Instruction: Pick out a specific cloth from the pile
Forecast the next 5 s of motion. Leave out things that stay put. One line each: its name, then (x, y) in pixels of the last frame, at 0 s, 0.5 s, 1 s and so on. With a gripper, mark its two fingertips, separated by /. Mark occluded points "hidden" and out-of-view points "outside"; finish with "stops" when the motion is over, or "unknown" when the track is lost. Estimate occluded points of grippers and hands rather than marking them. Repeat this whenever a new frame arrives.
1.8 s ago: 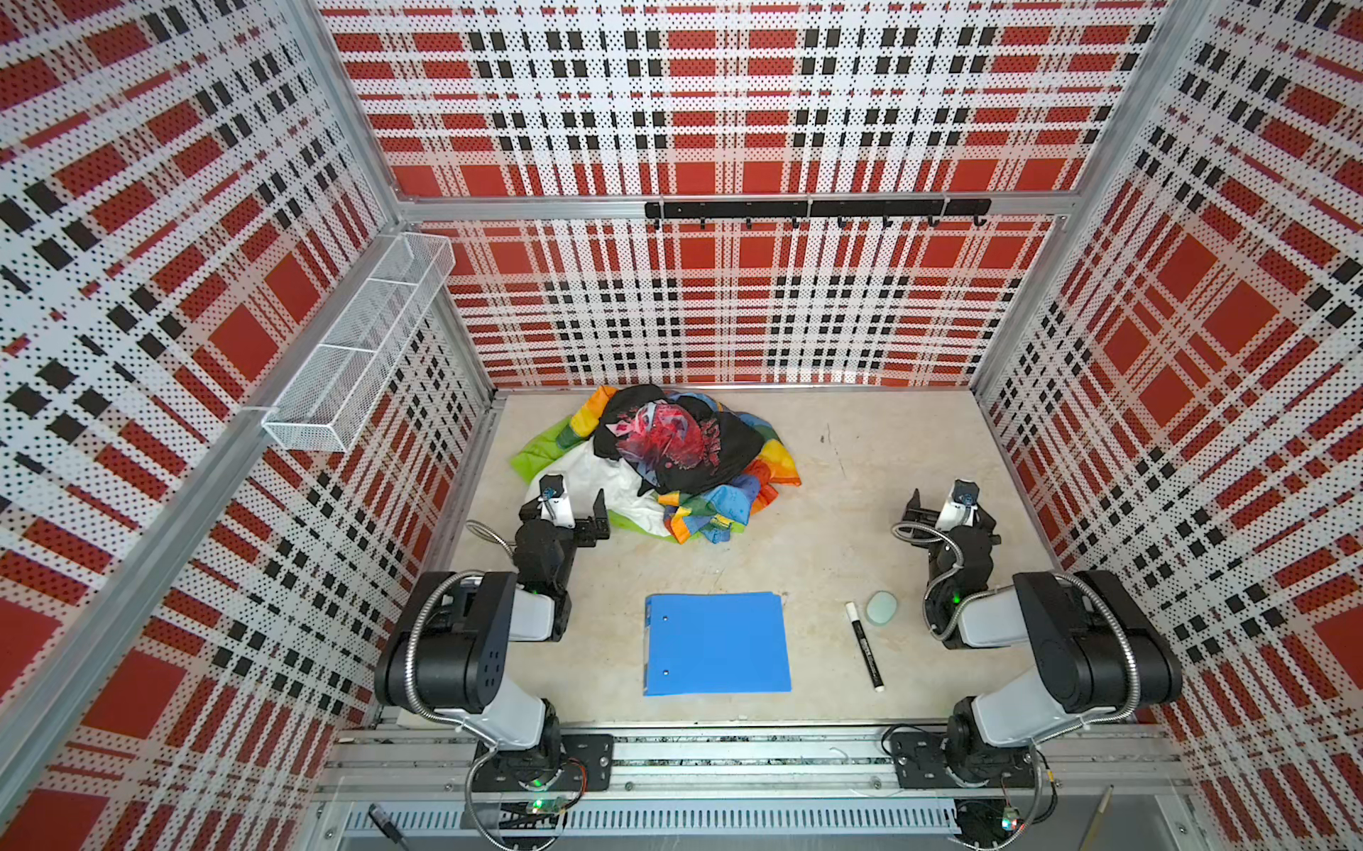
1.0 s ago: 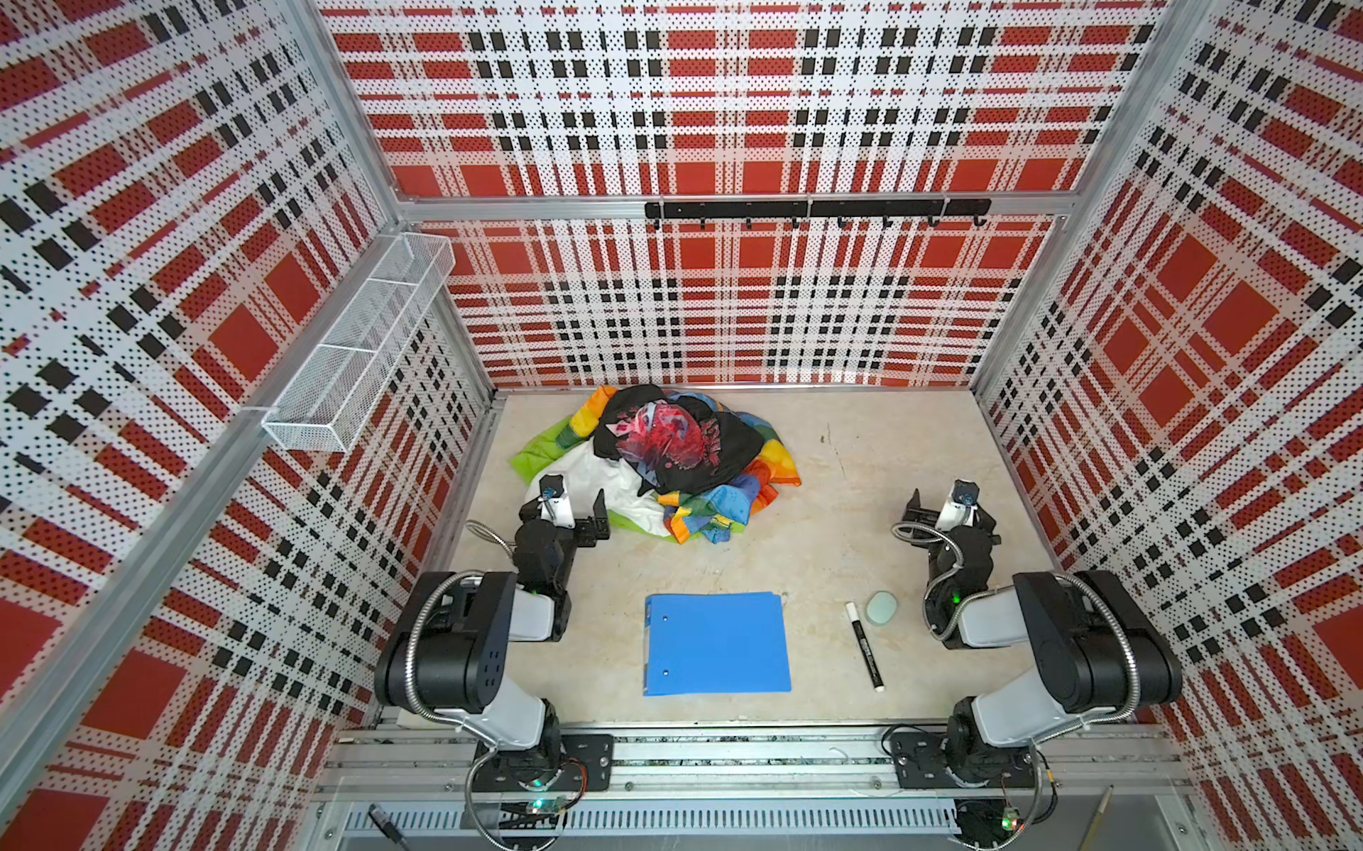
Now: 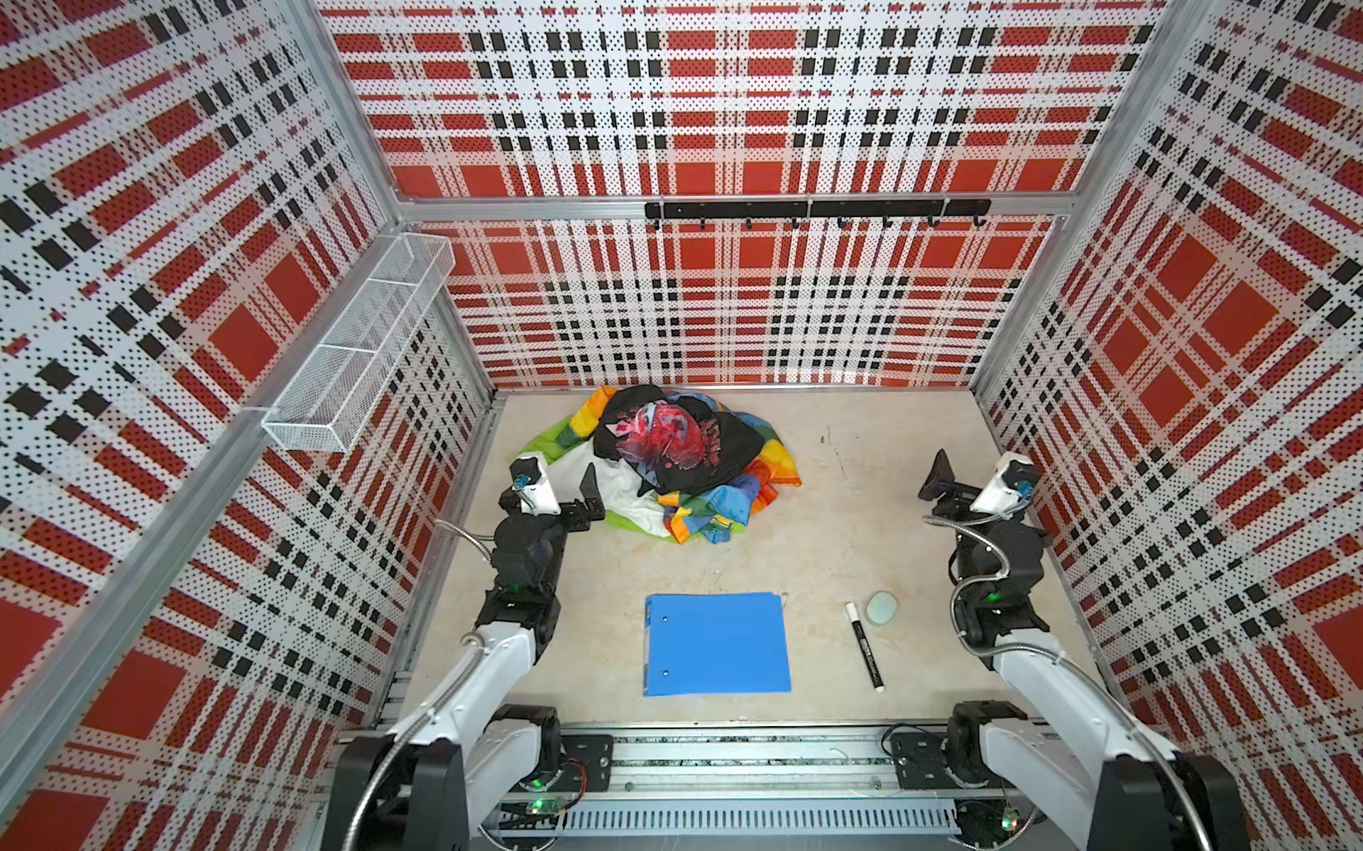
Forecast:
left gripper: (520, 468)/(590, 464) (552, 472)/(584, 478) (564, 481)/(588, 504) (570, 477)/(592, 506) (571, 482)/(589, 511) (569, 478)/(584, 506) (571, 471)/(584, 491) (574, 465)/(584, 475) (603, 472)/(609, 487) (592, 489)/(598, 506) (571, 447)/(575, 455)
right gripper: (941, 447)/(1009, 455) (868, 421)/(927, 433) (741, 481)/(784, 477) (743, 490)/(780, 486) (729, 497)/(771, 487) (725, 498)/(767, 487) (724, 501)/(765, 489) stops

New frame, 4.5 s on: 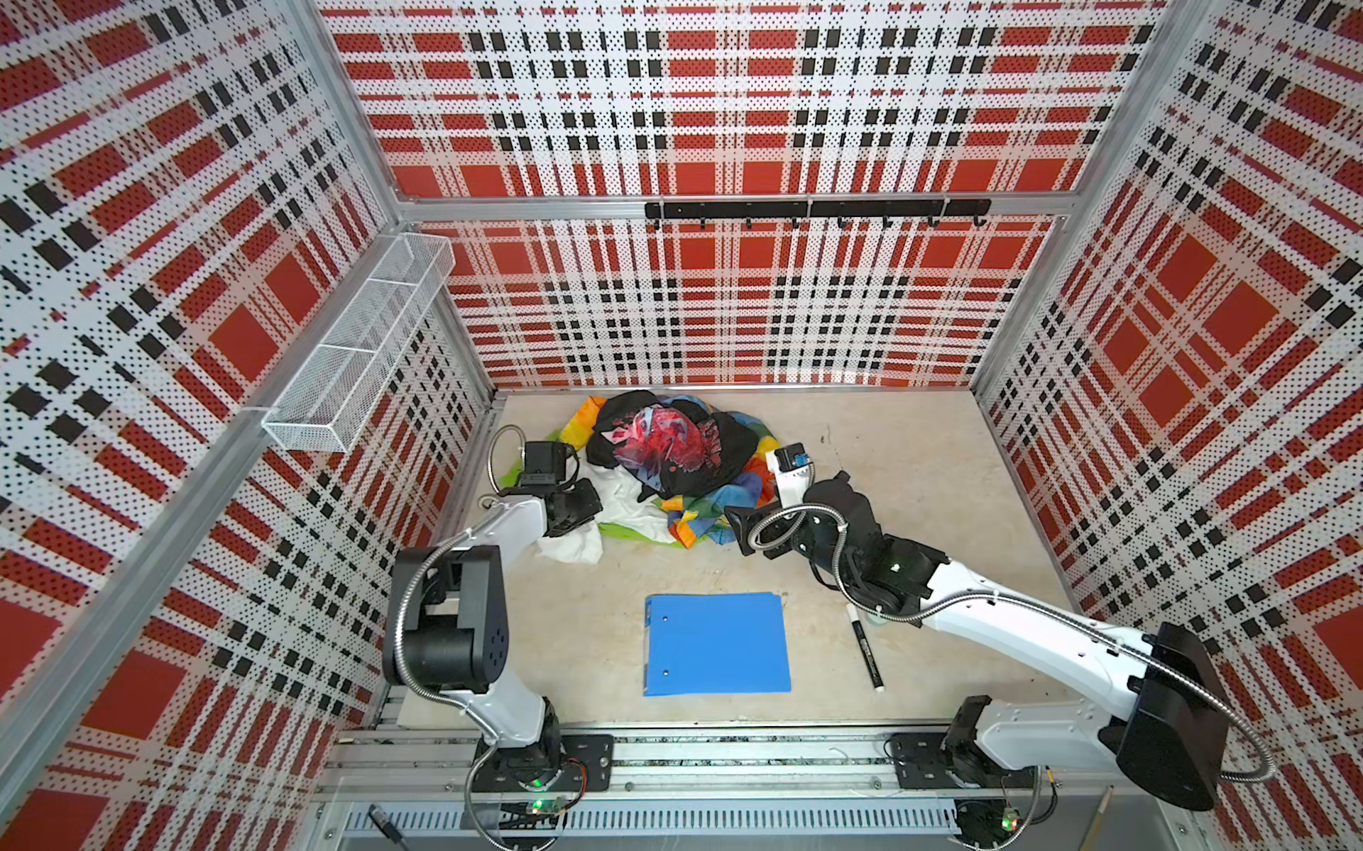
white cloth: (603, 513) (607, 494) (601, 477) (590, 465) (568, 452) (545, 434) (534, 419) (518, 391) (590, 351) (727, 344) (776, 367)
lime green cloth: (579, 485) (577, 489) (572, 496) (565, 510) (563, 525) stops
left gripper: (592, 489)/(598, 506) (571, 447)/(575, 455) (556, 402)/(560, 410) (540, 365)/(545, 371) (525, 333)/(531, 338) (506, 298)/(512, 303) (457, 250)/(467, 254) (442, 187)/(454, 191) (531, 126)/(545, 131) (683, 89)/(697, 97) (763, 145)/(774, 153)
right gripper: (724, 511)/(762, 498) (724, 511)/(762, 498) (724, 515)/(761, 503) (724, 519)/(759, 508) (724, 522)/(758, 512) (724, 523)/(758, 513) (724, 523)/(758, 513) (740, 516)/(777, 511) (777, 503)/(819, 508) (838, 494)/(889, 509) (856, 498)/(909, 515)

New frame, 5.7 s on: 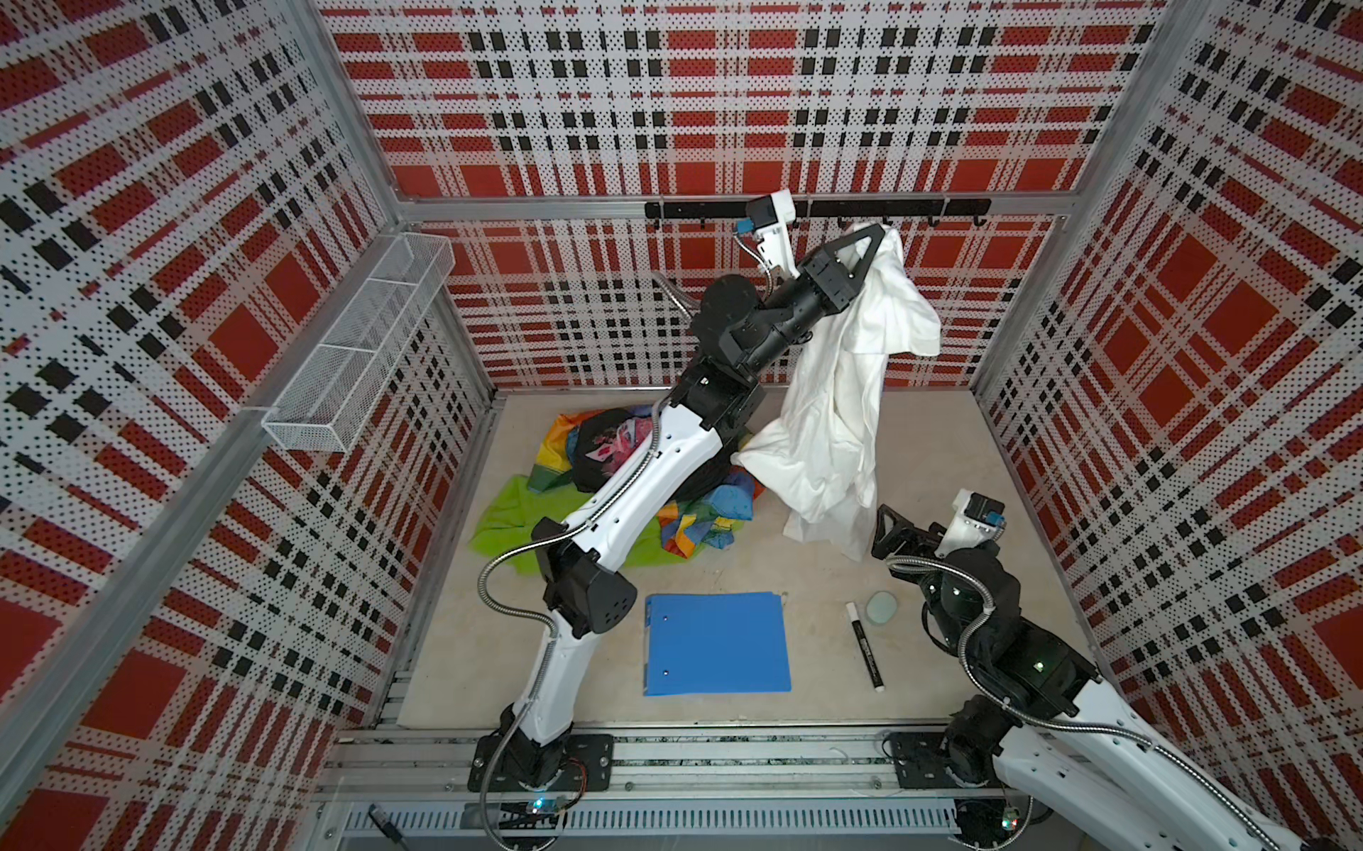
white cloth: (843, 400) (852, 434) (860, 441) (867, 442) (880, 436) (912, 385) (931, 405) (894, 464) (886, 484) (879, 493) (877, 498)
left gripper: (875, 223)/(882, 230) (893, 293)/(899, 299) (882, 317)/(888, 324) (864, 331)/(868, 339) (826, 389)/(831, 398) (715, 419)/(722, 435) (693, 438)/(698, 451) (694, 447)/(699, 457) (693, 451)/(698, 462) stops
right gripper: (882, 504)/(937, 523) (876, 463)/(930, 468) (894, 440)/(933, 437) (916, 421)/(938, 411) (952, 372)/(963, 364) (971, 295)/(981, 287) (997, 315)/(1006, 306) (941, 398)/(950, 391) (914, 447)/(923, 437) (897, 477)/(908, 464) (892, 488)/(904, 475)

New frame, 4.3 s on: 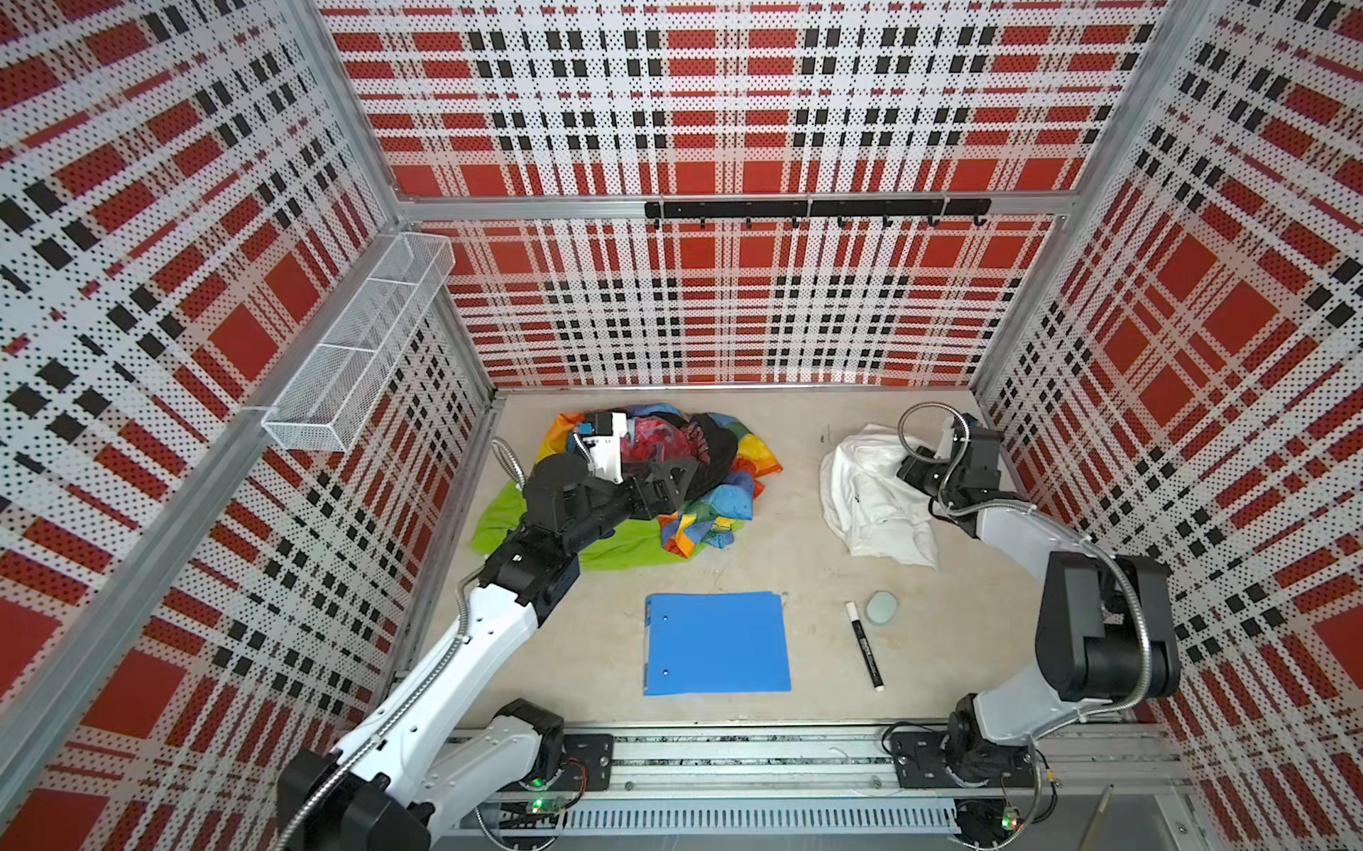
left gripper: (692, 455)/(696, 466) (689, 457)/(693, 468) (688, 457)/(692, 468) (697, 474)/(701, 485) (717, 495)/(720, 504) (728, 500)/(730, 508) (721, 493)/(723, 502) (704, 487)/(708, 497) (694, 485)/(698, 496) (668, 479)/(678, 489) (602, 485)/(622, 488)
right gripper: (899, 470)/(909, 457) (895, 486)/(906, 473) (873, 454)/(889, 444) (851, 447)/(867, 436) (851, 479)/(859, 463) (855, 496)/(860, 475) (854, 503)/(860, 482) (849, 496)/(855, 476) (851, 474)/(858, 454) (863, 451)/(880, 437) (864, 458)/(899, 452)

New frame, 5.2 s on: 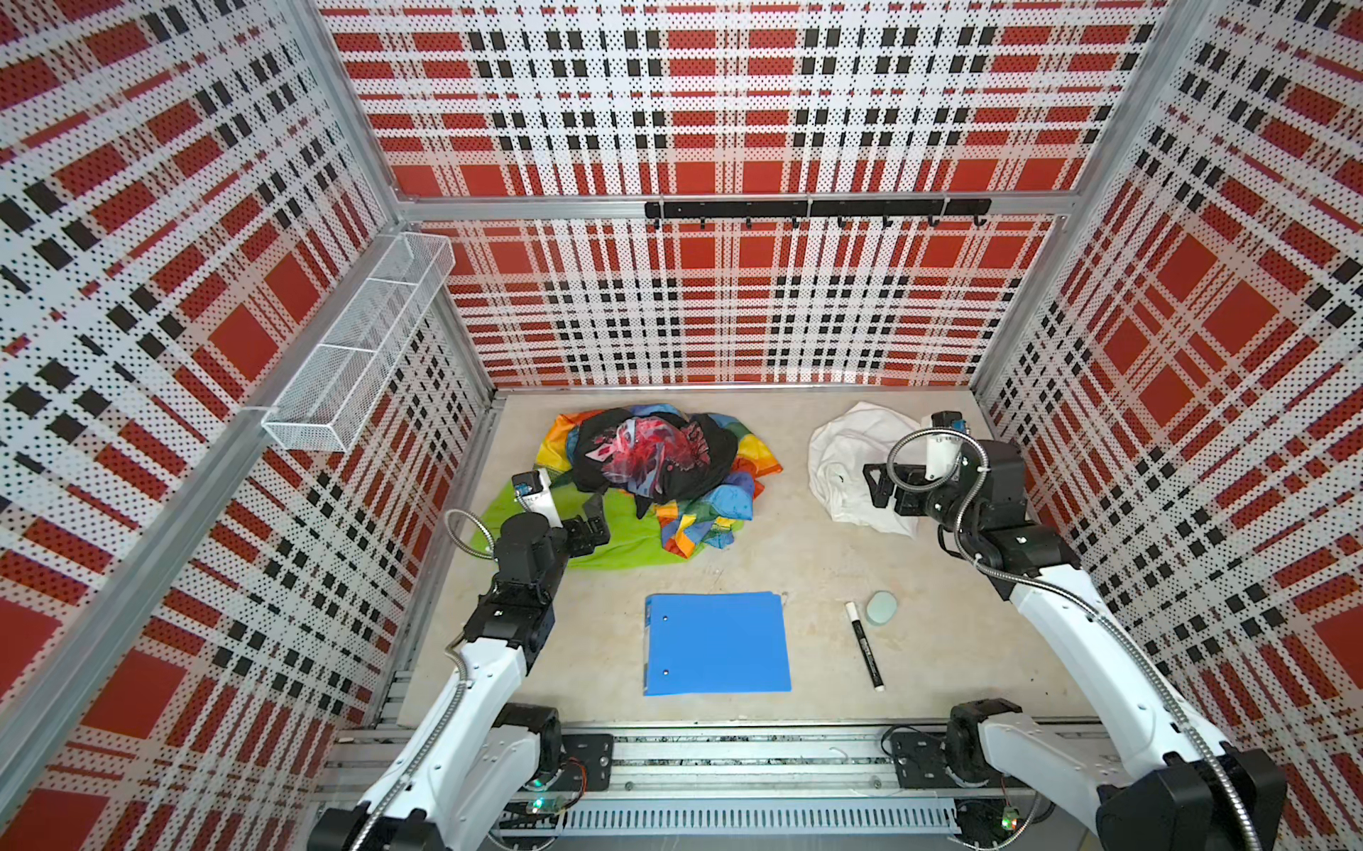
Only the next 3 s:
left gripper: (575, 489)/(598, 489) (537, 500)/(590, 498) stops
right gripper: (863, 466)/(903, 462) (852, 479)/(899, 472) (860, 474)/(905, 470) (896, 494)/(941, 494) (907, 492)/(967, 496) stops

